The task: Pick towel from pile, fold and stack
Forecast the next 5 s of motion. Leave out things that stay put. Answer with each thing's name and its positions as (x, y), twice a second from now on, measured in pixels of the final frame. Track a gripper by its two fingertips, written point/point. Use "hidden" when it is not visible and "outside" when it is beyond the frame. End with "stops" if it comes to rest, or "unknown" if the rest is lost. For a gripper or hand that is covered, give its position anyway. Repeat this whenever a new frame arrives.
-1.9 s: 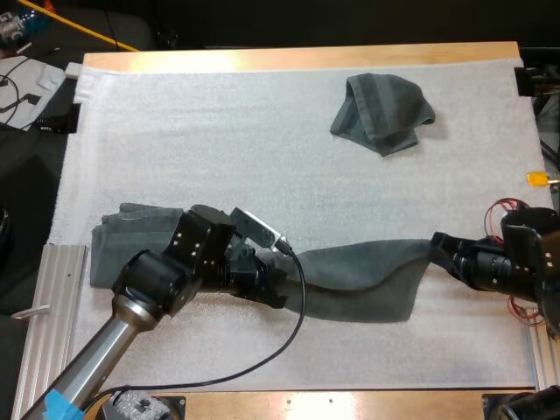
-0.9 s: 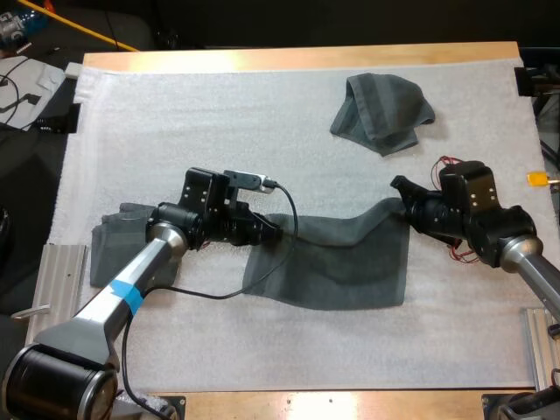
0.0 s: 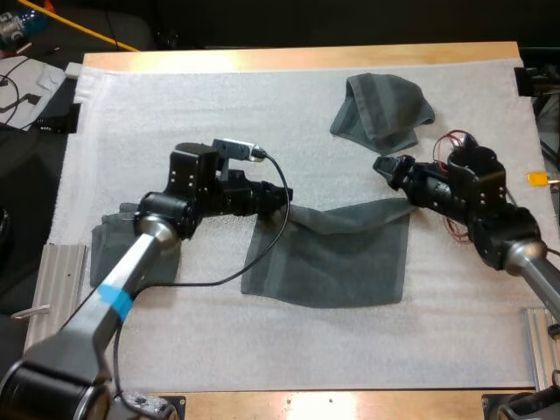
dark gray towel: (329, 254) (329, 254) (329, 254) (329, 254) (329, 254) (329, 254) (329, 254) (330, 249) (331, 244) stops
left gripper: (292, 194)/(277, 208) (270, 217)/(253, 236) (247, 264)/(229, 283) (244, 274)/(227, 298) (242, 279)/(226, 305) (242, 280)/(226, 306) stops
right gripper: (374, 165)/(391, 183) (403, 207)/(418, 222) (434, 249)/(437, 263) (410, 252)/(421, 263) (384, 244)/(395, 253) (355, 230)/(362, 238) (326, 215)/(330, 222) (312, 186)/(313, 192) (311, 158)/(313, 163) (319, 150)/(321, 155) (294, 205)/(295, 211)

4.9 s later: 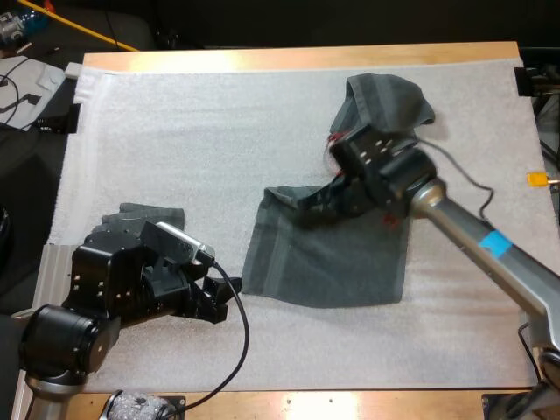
left gripper: (242, 283)/(226, 310) (242, 283)/(226, 310) (242, 284)/(226, 311) (242, 285)/(226, 312) (242, 286)/(226, 312) (242, 287)/(226, 313) (241, 289)/(226, 314) (240, 296)/(226, 319) (239, 303)/(226, 324) stops
right gripper: (296, 203)/(297, 209) (285, 214)/(287, 219) (276, 197)/(277, 202) (295, 195)/(299, 202) (314, 194)/(321, 202) (333, 192)/(342, 202) (382, 255)/(395, 264) (409, 304)/(424, 314) (400, 315)/(413, 327) (386, 293)/(393, 307) (380, 280)/(384, 296)

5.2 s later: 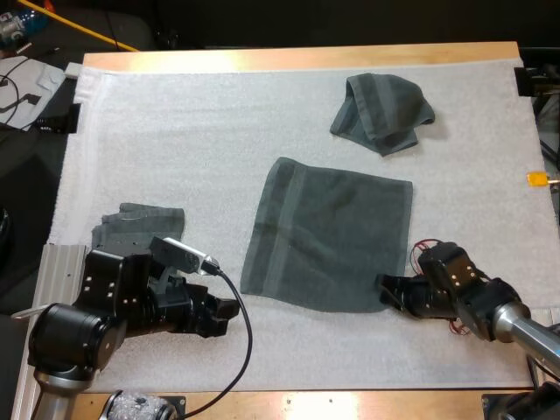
dark gray towel: (329, 238) (333, 242) (336, 245) (337, 246) (338, 247) (337, 249) (335, 258) (333, 267) (338, 278) (339, 252) (341, 246)
left gripper: (239, 306)/(226, 325) (246, 304)/(233, 321) (254, 299)/(242, 310) (263, 293)/(253, 298) (269, 295)/(263, 298) (273, 299)/(269, 302) (267, 310)/(264, 313) (262, 321)/(259, 325) (275, 318)/(273, 322) (282, 257)/(280, 262) (278, 238)/(277, 241)
right gripper: (377, 280)/(382, 296) (378, 290)/(381, 298) (377, 298)/(380, 302) (377, 300)/(379, 305) (377, 301)/(380, 305) (377, 301)/(380, 306) (379, 302)/(381, 306) (381, 303)/(382, 307) (380, 305)/(382, 309) (388, 253)/(389, 257) (403, 234)/(405, 238)

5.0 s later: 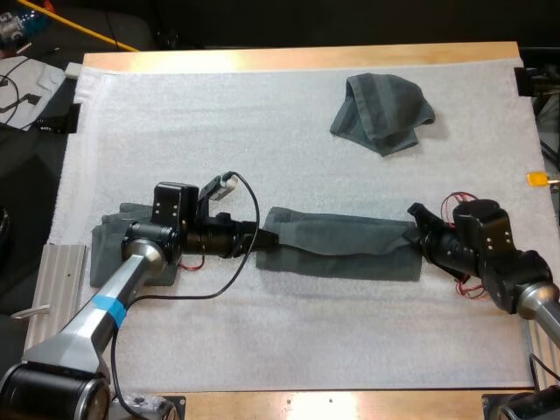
dark gray towel: (341, 246) (341, 244) (339, 243) (339, 234) (339, 234) (339, 234) (339, 234) (339, 234) (339, 234) (343, 235) (346, 235)
left gripper: (278, 238)/(277, 241) (278, 232)/(275, 236) (280, 228)/(275, 233) (283, 221)/(274, 227) (269, 228)/(259, 235) (247, 282)/(231, 296) (245, 293)/(228, 311) (248, 294)/(232, 312) stops
right gripper: (403, 234)/(405, 238) (405, 226)/(408, 232) (400, 213)/(409, 225) (391, 195)/(408, 215) (414, 209)/(425, 229) (427, 238)/(439, 253) (424, 239)/(435, 250) (417, 232)/(427, 240) (410, 225)/(419, 229) (402, 224)/(408, 228) (393, 222)/(397, 227)

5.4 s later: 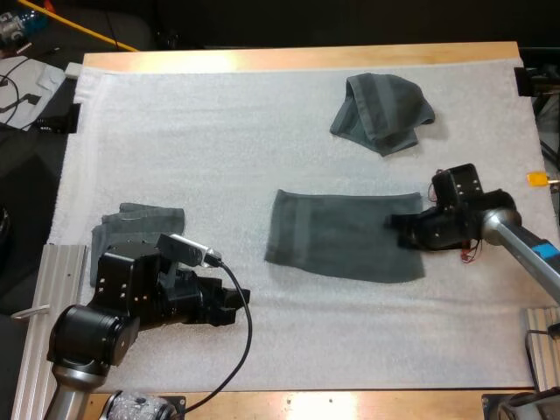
dark gray towel: (348, 235) (357, 237) (366, 238) (374, 240) (373, 242) stops
left gripper: (249, 296)/(235, 314) (250, 296)/(235, 315) (250, 297)/(235, 315) (250, 297)/(235, 316) (251, 297)/(235, 316) (251, 297)/(235, 316) (251, 297)/(235, 316) (259, 291)/(242, 307) (273, 280)/(256, 293) (287, 269)/(269, 278) (334, 261)/(317, 265)
right gripper: (386, 221)/(388, 227) (368, 222)/(371, 227) (350, 223)/(353, 228) (333, 224)/(335, 228) (327, 226)/(335, 240) (298, 255)/(312, 260) (306, 248)/(321, 255) (345, 251)/(357, 265) (381, 263)/(389, 281) (417, 275)/(422, 297) (422, 280)/(425, 301)

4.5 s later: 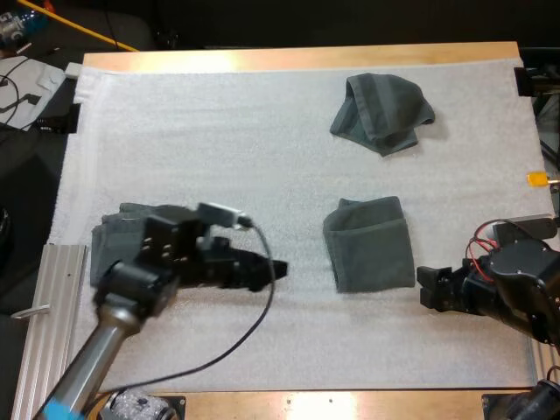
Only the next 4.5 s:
dark gray towel: (370, 245) (370, 245) (370, 245) (373, 245) (348, 243) (275, 239) (202, 235) (158, 234) (143, 237) (136, 244)
left gripper: (287, 269)/(269, 278) (334, 261)/(317, 265) (353, 255)/(337, 256) (370, 256)/(355, 254) (360, 256)/(349, 253) (295, 248)/(287, 248) (231, 239)/(224, 242) (188, 233)/(183, 238) (172, 233)/(162, 237) (162, 233)/(142, 240)
right gripper: (417, 275)/(422, 297) (422, 280)/(425, 301) (425, 283)/(426, 304) (426, 286)/(426, 305) (425, 286)/(426, 306) (425, 287)/(426, 306) (424, 287)/(425, 306) (425, 287)/(426, 306) (413, 289)/(421, 306) (401, 289)/(415, 306)

